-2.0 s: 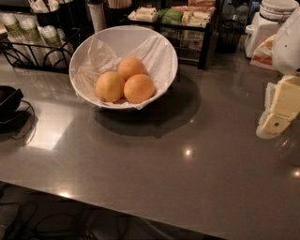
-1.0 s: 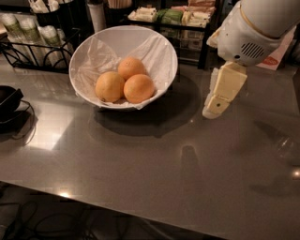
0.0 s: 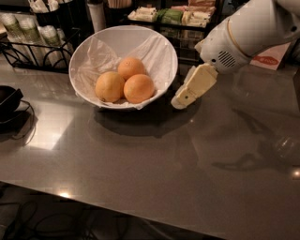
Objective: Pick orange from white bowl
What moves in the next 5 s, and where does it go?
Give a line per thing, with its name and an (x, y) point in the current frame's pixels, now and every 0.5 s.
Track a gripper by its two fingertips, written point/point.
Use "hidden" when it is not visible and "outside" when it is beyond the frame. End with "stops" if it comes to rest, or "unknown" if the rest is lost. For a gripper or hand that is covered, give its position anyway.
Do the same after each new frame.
robot gripper: (176, 105)/(184, 86) (173, 101)/(180, 83) (168, 101)/(176, 83) (152, 97)/(159, 80) (144, 99)/(151, 81) (138, 101)/(146, 82) (130, 103)/(138, 83) (123, 103)/(133, 84) (119, 100)/(129, 81) (123, 95)/(132, 76) (127, 90)/(136, 72)

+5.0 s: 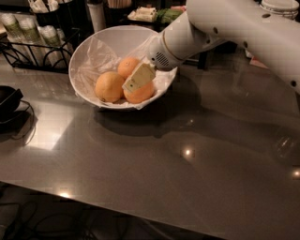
orange: (139, 89) (139, 89) (139, 89) (139, 89) (139, 89) (139, 89) (139, 89) (139, 89) (139, 89) (140, 87) (141, 83)
robot gripper: (127, 90)/(136, 72) (125, 91)/(134, 73) (126, 94)/(135, 75) (126, 96)/(135, 77) (124, 100)/(134, 80) (125, 101)/(134, 81) (126, 101)/(135, 82) (126, 100)/(136, 82) (127, 100)/(137, 83) (128, 99)/(138, 82) (130, 95)/(140, 77)

